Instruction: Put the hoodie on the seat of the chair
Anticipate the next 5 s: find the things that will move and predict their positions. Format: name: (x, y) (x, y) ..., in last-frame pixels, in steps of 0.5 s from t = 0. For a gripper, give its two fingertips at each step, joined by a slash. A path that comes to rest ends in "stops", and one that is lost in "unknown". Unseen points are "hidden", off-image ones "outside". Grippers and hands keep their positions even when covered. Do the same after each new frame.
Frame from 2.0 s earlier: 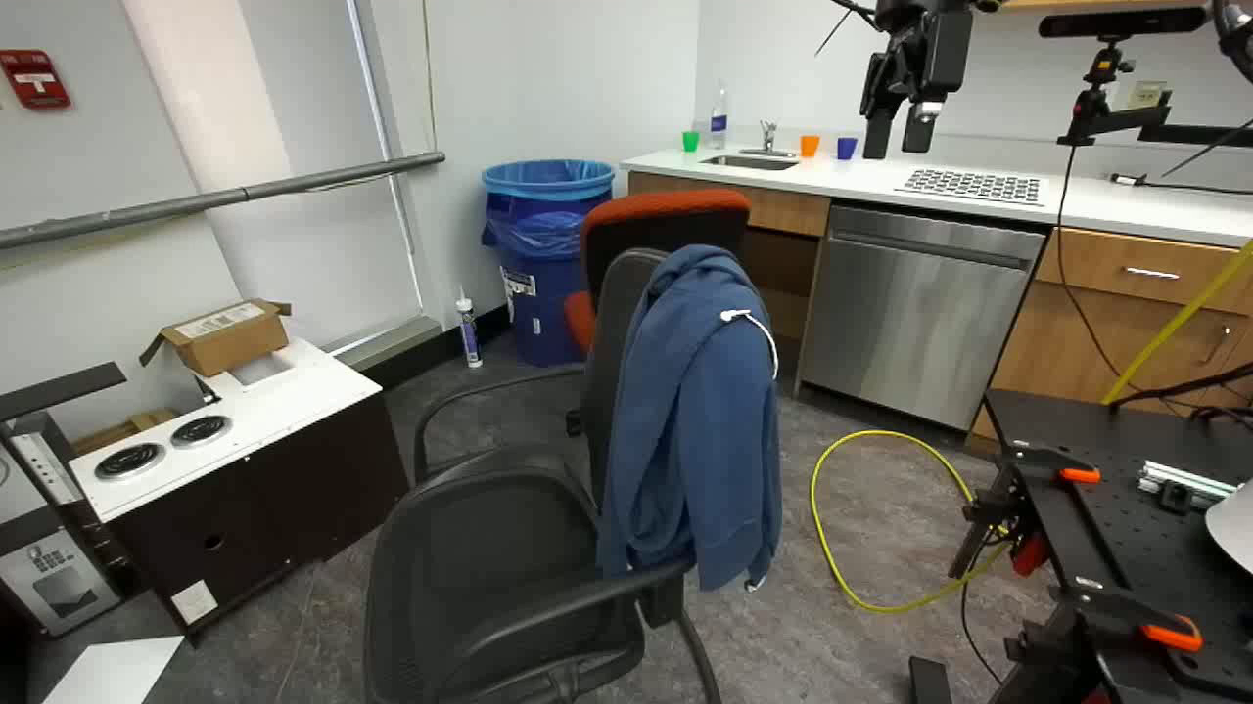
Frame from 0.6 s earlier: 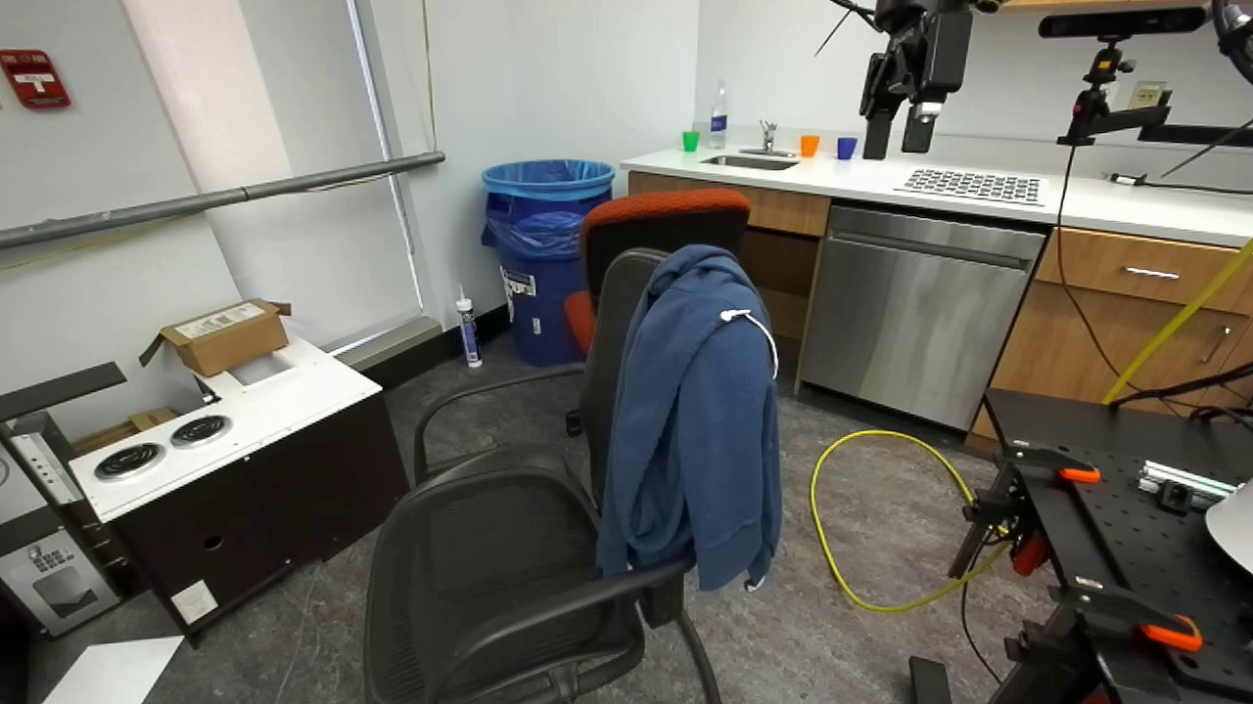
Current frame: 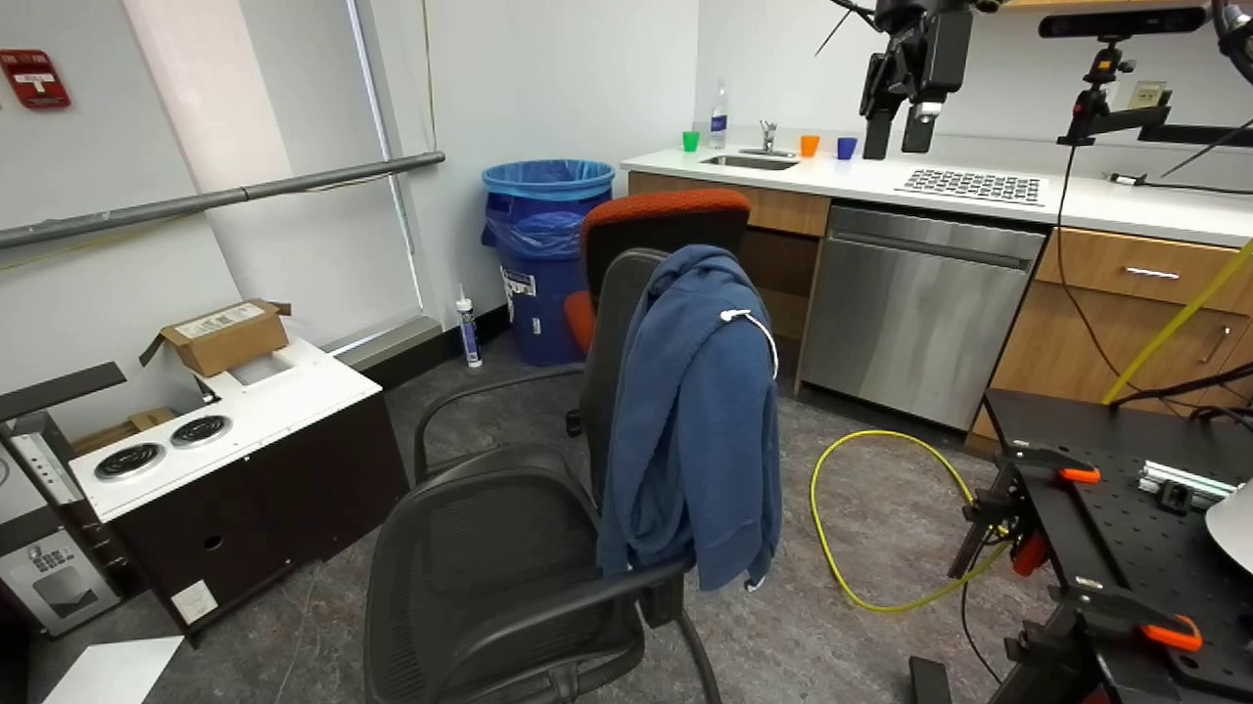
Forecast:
gripper: (876, 158)/(913, 153) (876, 158)/(913, 153) (868, 156)/(901, 153) (824, 155)/(846, 166) (769, 149)/(789, 172) (725, 134)/(738, 160) (704, 151)/(714, 179) (690, 147)/(697, 177) (683, 149)/(685, 180) (689, 177)/(692, 208) (700, 234)/(705, 266)

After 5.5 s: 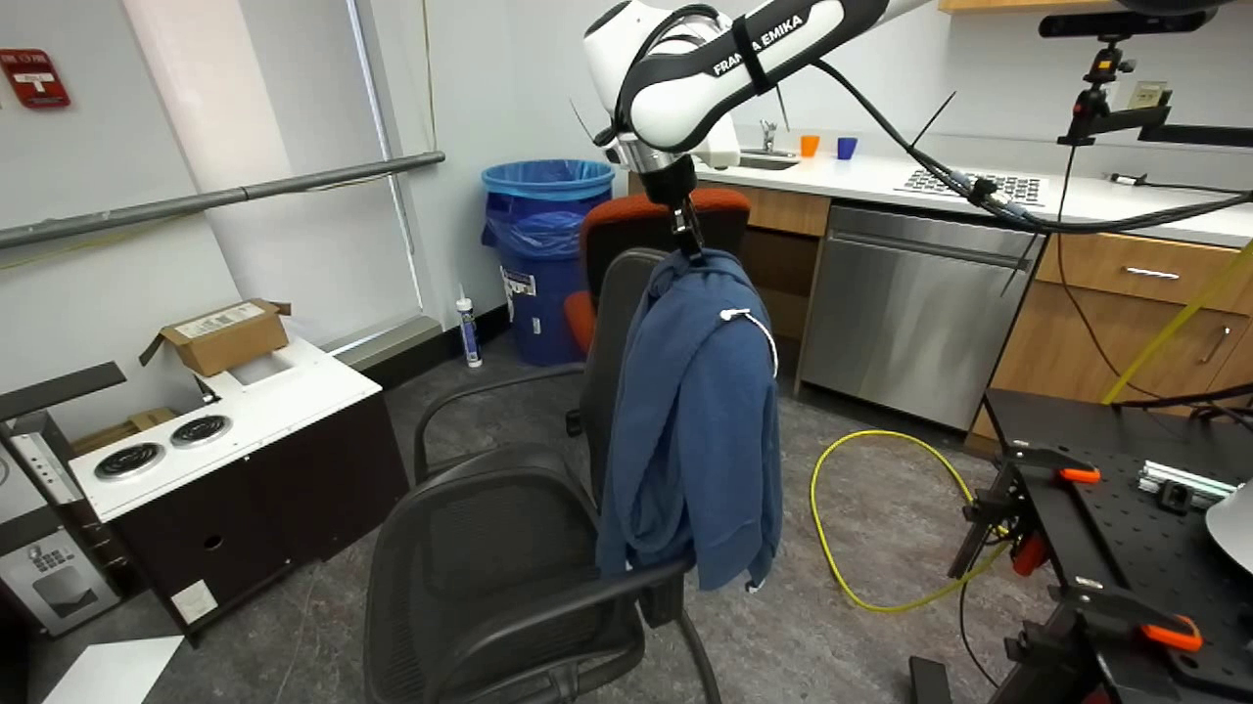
gripper: (700, 246)/(702, 264) (689, 244)/(689, 244) (642, 235)/(642, 236) (592, 271)/(592, 271) (580, 312)/(580, 313) (607, 296)/(620, 317) (617, 261)/(640, 301) (624, 251)/(641, 295) (621, 246)/(640, 290) (626, 255)/(645, 299) (640, 272)/(659, 315)

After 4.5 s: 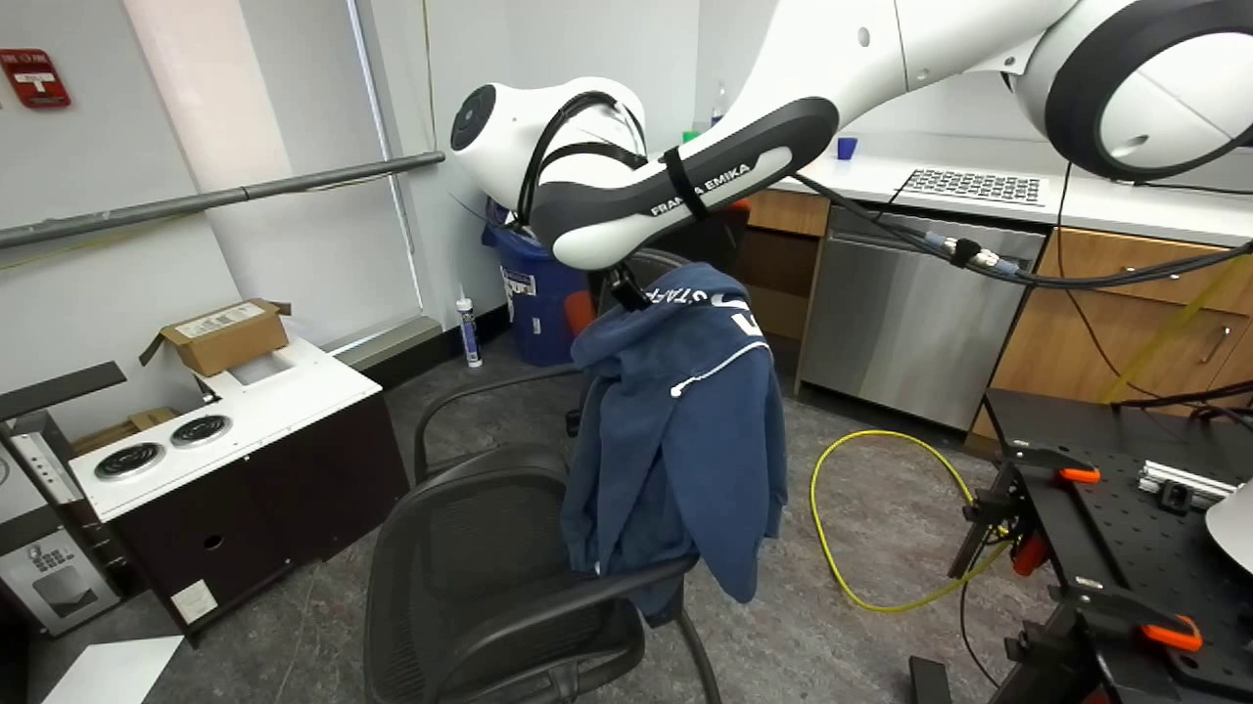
blue hoodie: (675, 434) (675, 434) (675, 434) (675, 434) (677, 434) (677, 432) (666, 441) (655, 451) (652, 464) (666, 474) (668, 475)
gripper: (627, 256)/(646, 300) (640, 272)/(660, 316) (646, 283)/(666, 332) (658, 285)/(677, 331) (678, 294)/(685, 311) (663, 284)/(664, 287) (591, 286)/(593, 289) (557, 321)/(560, 324) (577, 313)/(596, 326) (597, 279)/(638, 308) (620, 243)/(652, 280)

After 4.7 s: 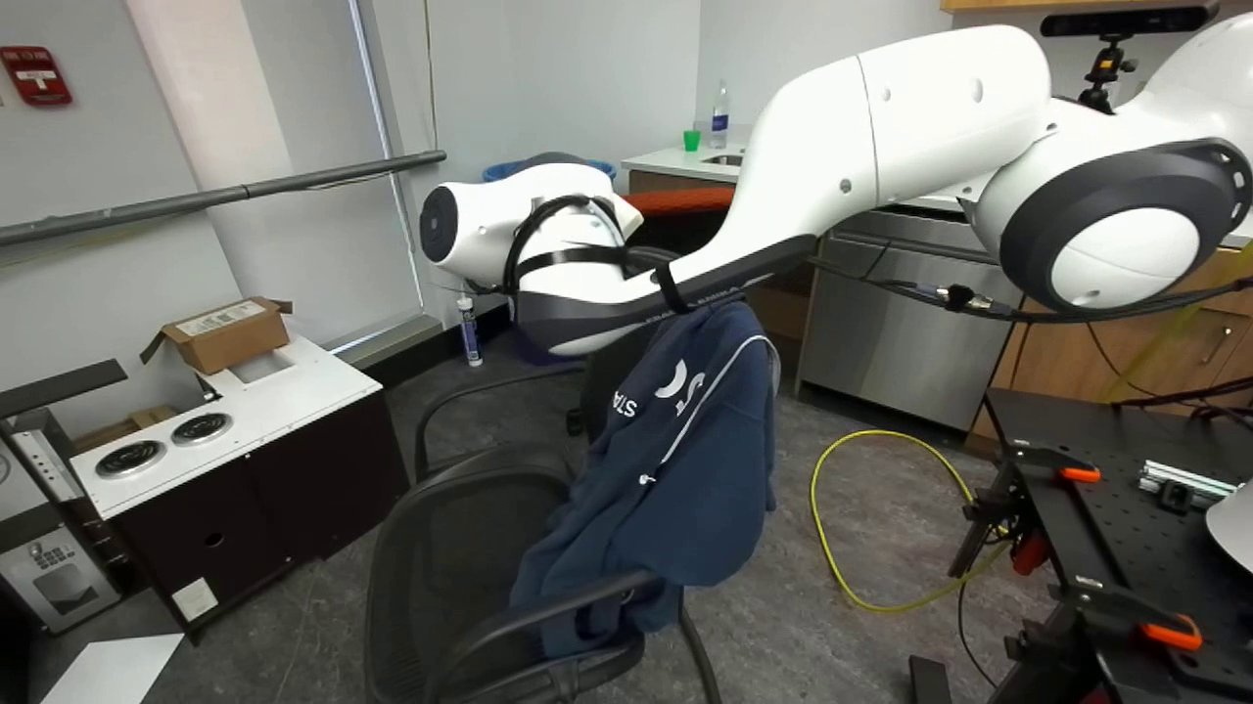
blue hoodie: (668, 475) (668, 475) (668, 475) (668, 475) (668, 475) (668, 475) (668, 476) (671, 478) (669, 471) (661, 457) (651, 444)
gripper: (608, 261)/(647, 294) (615, 238)/(643, 278) (580, 207)/(595, 258) (574, 205)/(576, 259) (603, 268)/(603, 313) (653, 286)/(651, 324) (701, 293)/(697, 333) (715, 307)/(715, 343) (722, 308)/(722, 320) (681, 265)/(682, 272) (626, 250)/(629, 256)

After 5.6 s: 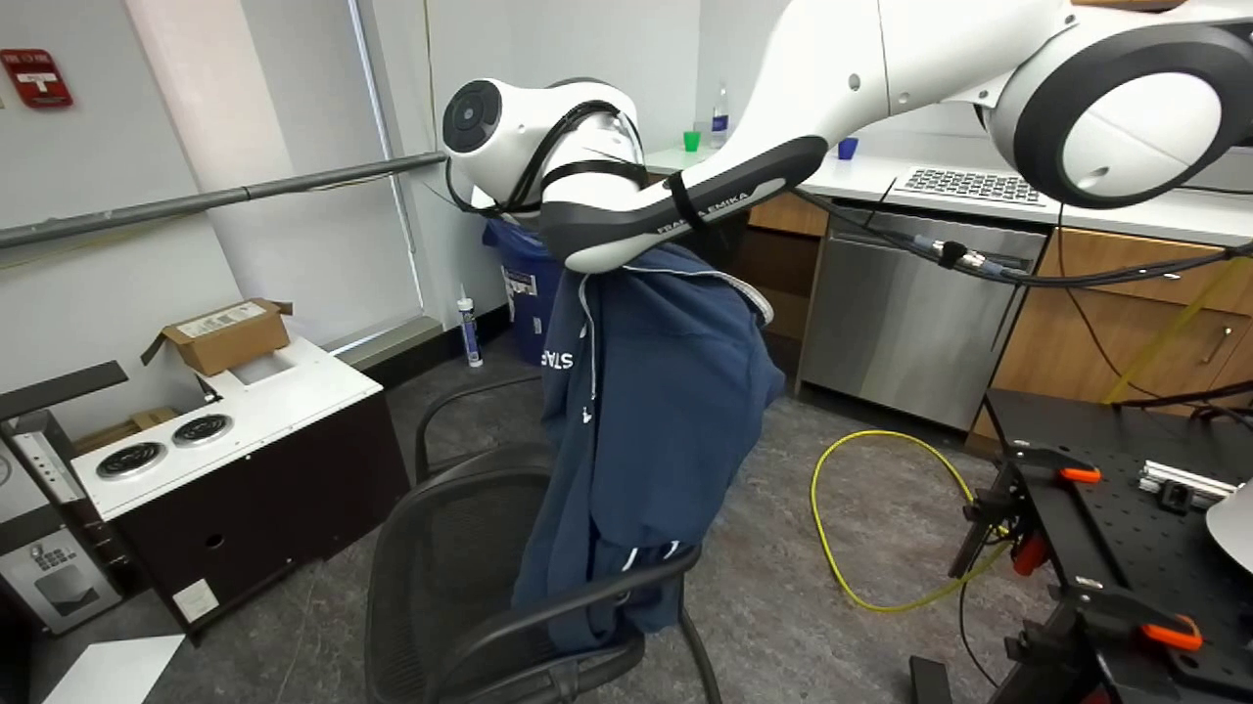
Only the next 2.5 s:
blue hoodie: (638, 428) (617, 436) (602, 454) (599, 508) (591, 553) (591, 553)
gripper: (589, 242)/(593, 247) (556, 238)/(561, 243) (558, 241)/(565, 248) (592, 262)/(625, 281) (617, 253)/(657, 276) unknown

